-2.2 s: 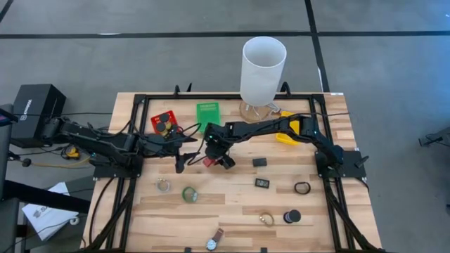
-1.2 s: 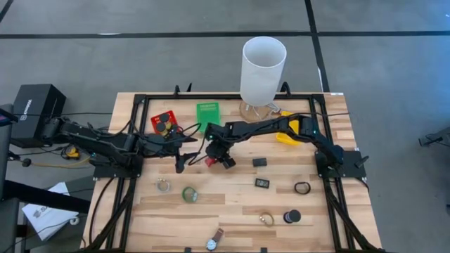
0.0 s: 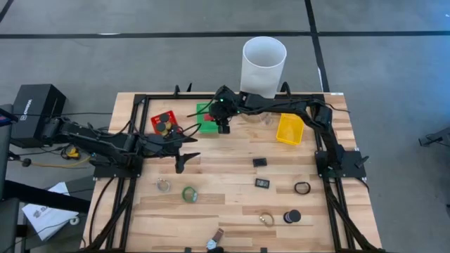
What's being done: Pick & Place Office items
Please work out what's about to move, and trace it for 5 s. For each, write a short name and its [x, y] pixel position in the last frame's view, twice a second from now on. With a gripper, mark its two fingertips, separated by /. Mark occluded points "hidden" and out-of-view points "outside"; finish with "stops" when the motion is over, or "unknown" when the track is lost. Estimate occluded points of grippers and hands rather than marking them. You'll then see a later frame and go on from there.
robot's right gripper: [212, 120]/[212, 113] [213, 121]/[212, 111] [213, 125]/[212, 116] [217, 124]/[217, 116] [232, 148]/[231, 139] [251, 169]/[251, 160] [280, 175]/[283, 167] [292, 184]/[298, 178] [293, 191]/[298, 184] [295, 194]/[300, 187] [301, 197]/[307, 190]

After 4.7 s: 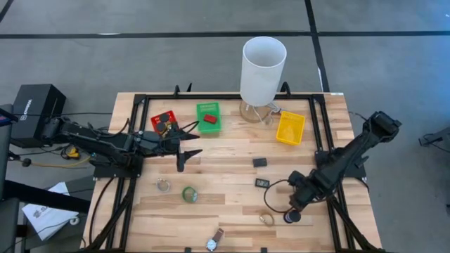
black wristband: hidden hidden hidden hidden hidden hidden [284, 190] [285, 190] [285, 190] [287, 179] [290, 159]
robot's right gripper: [298, 196]/[303, 189] [300, 198]/[305, 191] [303, 198]/[308, 191] [298, 198]/[303, 191] [293, 197]/[298, 190] [296, 186]/[303, 180] [293, 188]/[301, 185] [293, 190]/[301, 187] [294, 189]/[301, 186] [293, 183]/[294, 183] [288, 150]/[289, 149]

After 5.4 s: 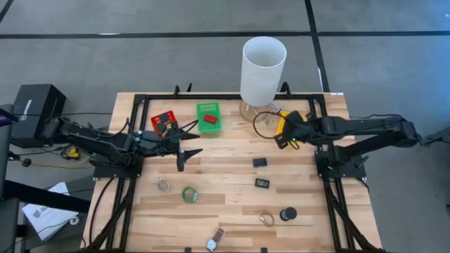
black wristband: [292, 143] [289, 135] [287, 132] hidden hidden hidden hidden hidden hidden [287, 131] [287, 131]
robot's left gripper: [200, 137]/[203, 149] [200, 139]/[202, 151] [200, 139]/[202, 151] [200, 139]/[202, 151] [200, 139]/[203, 151] [206, 155]/[205, 167] [216, 169]/[213, 181] [218, 172]/[215, 183] stops
robot's right gripper: [284, 127]/[284, 127] [285, 127]/[285, 127] [285, 132]/[286, 131] [283, 133]/[288, 130] [278, 137]/[282, 131] [268, 150]/[269, 143] [254, 144]/[255, 137] [246, 142]/[247, 135] [250, 155]/[249, 149] [264, 178]/[261, 172] [272, 192]/[268, 187]

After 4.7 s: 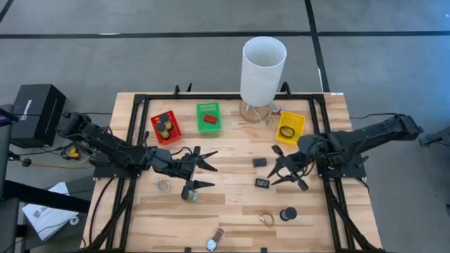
robot's right gripper: [271, 184]/[268, 178] [267, 197]/[263, 191] [279, 199]/[270, 189] [291, 205]/[281, 195] [305, 218]/[294, 209] [300, 216]/[289, 208] [290, 208]/[283, 198] [285, 208]/[278, 198] [282, 210]/[275, 201] [293, 221]/[281, 209] [292, 226]/[280, 214]

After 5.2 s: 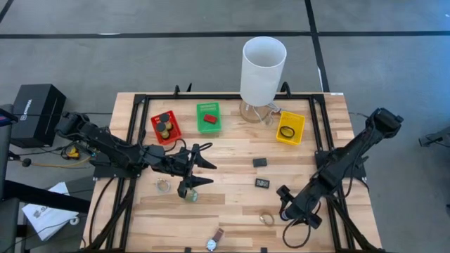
small dark bottle with black cap: [288, 214] [288, 214] [288, 214] [288, 214] [287, 213] [287, 213] [286, 212] [286, 212] [284, 210] [275, 205] [258, 186]
robot's right gripper: [292, 225]/[281, 213] [293, 221]/[283, 209] [292, 221]/[282, 210] [291, 222]/[281, 210] [290, 222]/[280, 210] [289, 220]/[280, 208] [288, 218]/[281, 210] [287, 217]/[280, 209] [286, 217]/[279, 208] [279, 214]/[272, 205] [262, 196]/[256, 187]

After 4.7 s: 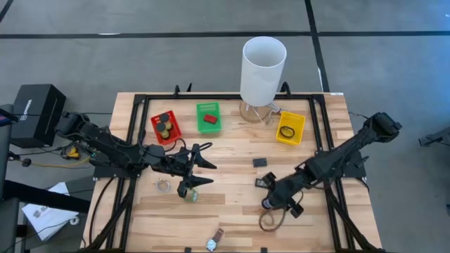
small dark bottle with black cap: [269, 202] [251, 176] [230, 162] [214, 157] stops
robot's left gripper: [217, 168]/[214, 181] [217, 168]/[214, 181] [217, 168]/[214, 180] [216, 169]/[212, 180] [198, 152]/[197, 163] [194, 151]/[193, 162] [194, 151]/[193, 161] [194, 151]/[193, 161] [190, 147]/[189, 157] [189, 141]/[190, 151] [189, 141]/[189, 151]
robot's right gripper: [273, 209]/[266, 201] [255, 183]/[250, 174] [233, 167]/[228, 159] [216, 162]/[211, 155] [214, 163]/[209, 156] [216, 164]/[211, 157] [215, 166]/[207, 155] [217, 160]/[210, 148] [232, 155]/[225, 144] [243, 147]/[236, 135] [271, 158]/[264, 144]

